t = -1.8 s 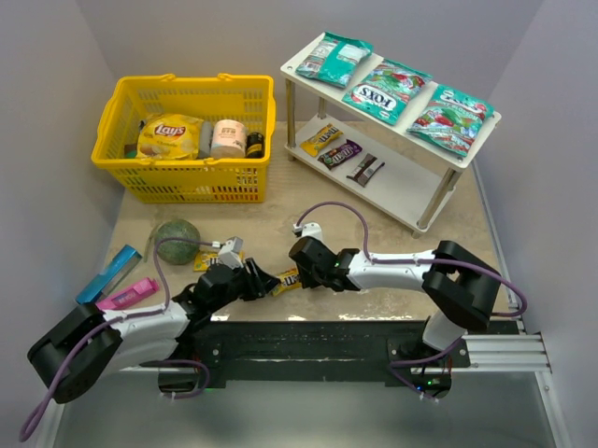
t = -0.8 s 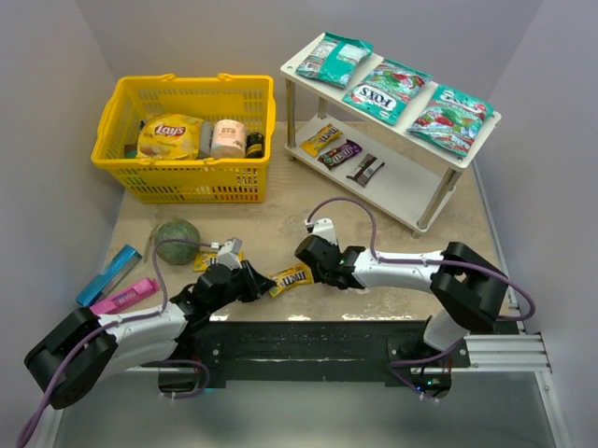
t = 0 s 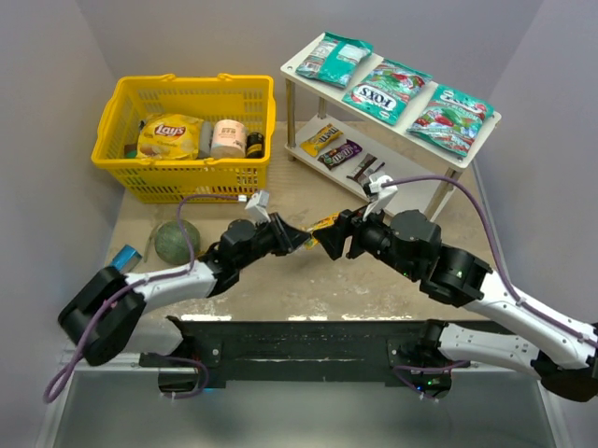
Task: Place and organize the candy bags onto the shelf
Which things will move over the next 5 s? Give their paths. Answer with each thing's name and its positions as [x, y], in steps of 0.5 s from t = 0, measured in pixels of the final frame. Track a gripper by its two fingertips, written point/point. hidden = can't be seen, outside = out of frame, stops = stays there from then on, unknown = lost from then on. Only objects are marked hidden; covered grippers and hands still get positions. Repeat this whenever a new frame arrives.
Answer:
yellow M&M's candy bag: [321, 230] [374, 189] [398, 171] [394, 177] [391, 181] stops
robot's left gripper: [307, 234]/[309, 234] [369, 192]/[371, 191] [387, 175]/[390, 174] [383, 184]/[385, 182] [381, 189]/[383, 187] [375, 192]/[386, 183] [338, 220]/[354, 216] [272, 246]/[291, 245] [227, 256]/[246, 252] [210, 256]/[230, 251] [209, 257]/[230, 252]
robot's right gripper: [314, 231]/[333, 221] [322, 231]/[340, 216] [334, 233]/[352, 219] [342, 234]/[361, 222] [342, 234]/[361, 222] [344, 231]/[366, 221] [341, 221]/[368, 213] [289, 226]/[320, 218] [262, 247]/[286, 245] [236, 258]/[250, 258] [240, 266]/[240, 266]

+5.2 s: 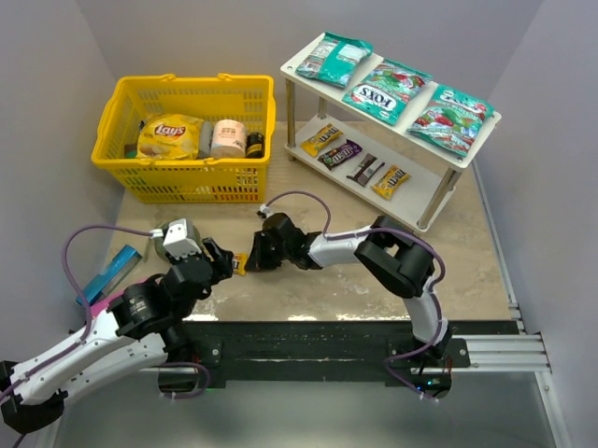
yellow M&M's candy bag: [223, 263] [240, 266] [240, 266] [249, 267] [267, 270] [275, 271] [275, 272] [273, 270] [271, 269] [272, 268] [276, 265]
robot's left gripper: [209, 258]/[230, 252] [216, 264]/[241, 258] [213, 266]/[239, 257] [218, 265]/[242, 256] [225, 269]/[247, 263] [236, 270]/[257, 265] [240, 268]/[260, 263] [243, 269]/[259, 265] [247, 271]/[255, 269] [254, 270]/[254, 270] [259, 266]/[259, 266]
robot's right gripper: [247, 267]/[247, 267] [293, 270]/[294, 270] [268, 271]/[279, 268] [260, 272]/[260, 272] [292, 274]/[292, 274] [296, 266]/[303, 265] [290, 270]/[292, 270] [287, 270]/[289, 270] [287, 268]/[289, 268] [290, 264]/[292, 264] [316, 242]/[323, 241]

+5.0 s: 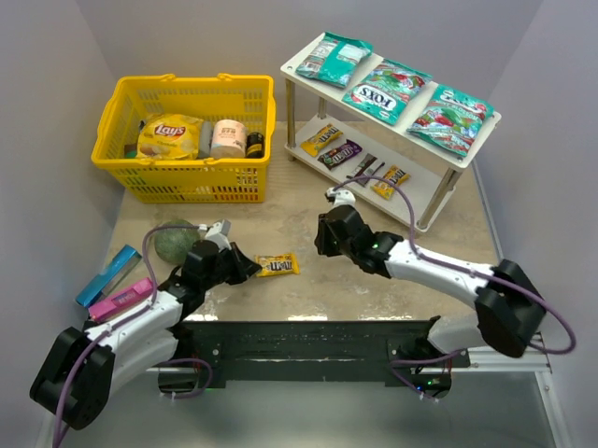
yellow M&M's candy bag: [276, 265] [324, 224] [386, 194] [413, 179] [412, 191] stops
robot's left gripper: [259, 266]/[259, 266] [308, 226]/[308, 226] [377, 195]/[377, 195] [403, 182]/[403, 182] [406, 195]/[406, 195] [402, 202]/[403, 201] [402, 205]/[406, 202] [396, 213]/[411, 201] [337, 236]/[360, 231] [261, 246]/[287, 244] [216, 247]/[244, 244]
robot's right gripper: [316, 242]/[323, 241] [335, 211]/[348, 207] [342, 225]/[358, 217] [351, 229]/[367, 221] [356, 233]/[372, 225] [358, 235]/[375, 227] [358, 234]/[376, 226] [357, 230]/[376, 223] [360, 218]/[390, 212] [378, 200]/[415, 200] [377, 204]/[413, 208]

